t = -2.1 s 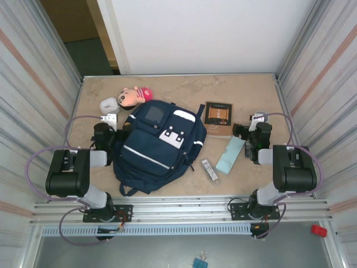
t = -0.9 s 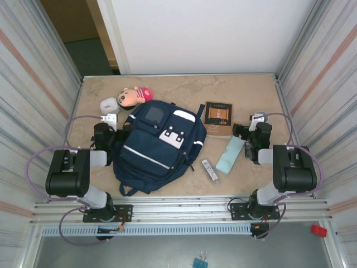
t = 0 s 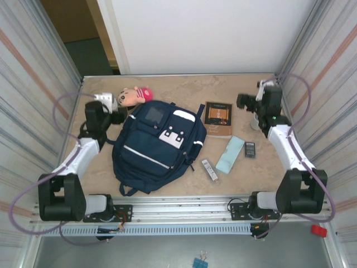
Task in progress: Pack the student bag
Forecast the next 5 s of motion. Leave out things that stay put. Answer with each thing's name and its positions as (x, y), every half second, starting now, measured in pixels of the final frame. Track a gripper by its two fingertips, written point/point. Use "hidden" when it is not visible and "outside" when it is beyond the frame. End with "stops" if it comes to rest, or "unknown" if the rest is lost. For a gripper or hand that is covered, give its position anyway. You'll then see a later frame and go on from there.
navy blue backpack: (158, 145) (158, 145) (156, 144) (155, 143) (153, 142) (153, 142) (153, 141) (152, 140) (151, 142) (149, 145) (148, 145)
robot's left gripper: (107, 105)/(123, 106) (126, 134)/(136, 131) (128, 146)/(136, 143) (130, 151)/(138, 148) (127, 142)/(140, 141) (154, 144)/(161, 158) (168, 144)/(171, 160) (171, 148)/(173, 158) (163, 143)/(163, 144) (152, 138)/(152, 139) (152, 139)/(153, 140)
robot's right gripper: (243, 96)/(264, 98) (197, 156)/(213, 160) (179, 159)/(192, 164) (179, 142)/(191, 148) (187, 130)/(201, 136) (199, 142)/(213, 148) (200, 143)/(214, 147) (202, 143)/(215, 147) (198, 142)/(209, 142) (192, 146)/(199, 140) (187, 141)/(190, 136)

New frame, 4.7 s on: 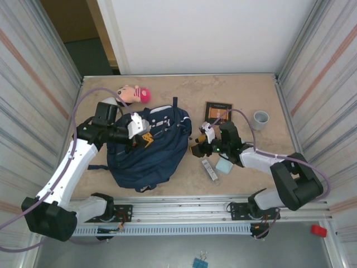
navy blue backpack: (148, 146) (149, 144) (150, 141) (152, 138) (153, 136) (153, 136) (153, 136) (151, 137) stops
robot's left gripper: (152, 139)/(153, 139) (152, 137)/(152, 138) (152, 130)/(152, 131) (155, 126)/(156, 126) (160, 125)/(161, 125) (162, 126)/(162, 126) (162, 131)/(162, 131) (160, 131)/(161, 131) (149, 134)/(158, 139) (156, 155)/(167, 157) (164, 157)/(174, 156)
robot's right gripper: (190, 146)/(196, 140) (187, 138)/(188, 138) (189, 139)/(189, 139) (180, 150)/(180, 149) (179, 152)/(179, 152) (172, 154)/(174, 154) (177, 143)/(186, 148) (173, 138)/(177, 142) (167, 137)/(167, 138) stops

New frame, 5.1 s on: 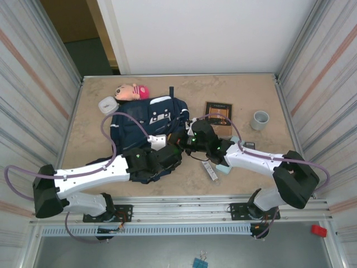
navy blue backpack: (150, 137) (150, 137) (151, 137) (154, 137) (162, 132) (166, 130) (168, 130) (168, 130) (168, 130) stops
robot's left gripper: (163, 158)/(173, 157) (164, 156)/(174, 154) (169, 154)/(170, 154) (166, 156)/(166, 155) (163, 158)/(163, 158) (171, 155)/(171, 155) (160, 159)/(160, 159) (167, 159)/(168, 159) (154, 152)/(155, 152) (136, 143)/(137, 143) (130, 136)/(130, 136)
robot's right gripper: (167, 138)/(168, 139) (167, 138)/(168, 138) (170, 138)/(170, 139) (176, 135)/(176, 135) (179, 126)/(183, 133) (175, 140)/(175, 141) (189, 129)/(191, 133) (178, 142)/(182, 149) (183, 132)/(184, 132) (180, 124)/(181, 125) (176, 123)/(176, 124)

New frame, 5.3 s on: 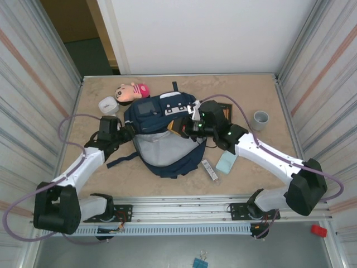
navy blue backpack: (166, 133) (161, 136) (159, 137) (159, 137) (159, 137) (158, 138) (154, 139) stops
robot's left gripper: (121, 133)/(130, 129) (113, 130)/(124, 125) (117, 132)/(127, 127) (140, 136)/(149, 132) (182, 121)/(192, 120) (204, 122)/(213, 121) (195, 129)/(204, 128) (204, 118)/(213, 117) (202, 123)/(212, 123) stops
robot's right gripper: (169, 126)/(170, 126) (156, 144)/(157, 144) (143, 154)/(150, 158) (188, 132)/(197, 137) (222, 119)/(232, 123) (224, 122)/(234, 126) (226, 120)/(238, 125) (226, 120)/(238, 124) (225, 126)/(233, 129) (229, 127)/(233, 129) (228, 127)/(231, 129)

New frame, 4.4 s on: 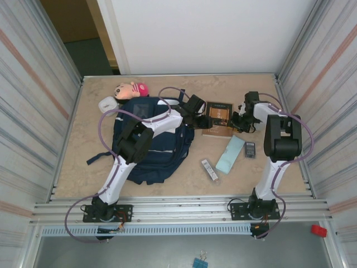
orange and black book: (219, 119) (218, 119) (219, 118) (214, 105) (216, 91) (221, 87) (223, 88) (222, 88) (217, 101) (201, 129) (190, 141)
robot's left gripper: (202, 124)/(211, 124) (204, 125)/(212, 124) (212, 125)/(217, 124) (207, 118)/(209, 118) (205, 102)/(206, 103) (207, 105)/(208, 106) (208, 105)/(208, 106) (206, 105)/(206, 106) (192, 104)/(198, 111) (169, 116)/(175, 140) (176, 129)/(177, 150)
robot's right gripper: (229, 127)/(233, 129) (229, 127)/(231, 129) (226, 128)/(228, 130) (227, 114)/(236, 121) (230, 106)/(242, 110) (223, 103)/(228, 104) (217, 108)/(220, 108) (220, 102)/(221, 101) (224, 107)/(225, 106) (209, 140)/(210, 137) (202, 147)/(203, 143)

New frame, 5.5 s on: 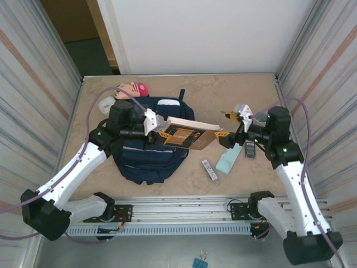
navy blue backpack: (154, 139) (154, 139) (154, 139) (154, 139) (154, 139) (154, 139) (156, 140) (160, 141) (164, 142) stops
orange and black book: (190, 133) (194, 125) (195, 123) (209, 114) (219, 111) (218, 119) (220, 123) (226, 125) (231, 127) (211, 153) (178, 149)
robot's left gripper: (172, 132)/(172, 135) (171, 124)/(172, 127) (172, 121)/(172, 124) (167, 114)/(171, 128) (147, 133)/(153, 152) (154, 141)/(156, 160) (154, 147)/(156, 158) (166, 149)/(166, 149) (168, 125)/(168, 125) (169, 118)/(170, 119) (171, 118)/(171, 118)
robot's right gripper: (216, 131)/(226, 115) (216, 130)/(223, 115) (210, 133)/(211, 124) (217, 119)/(218, 117) (229, 121)/(230, 121) (225, 126)/(227, 126) (226, 126)/(228, 126) (234, 125)/(236, 126) (242, 126)/(244, 128) (222, 151)/(223, 153) (189, 146)/(190, 148)

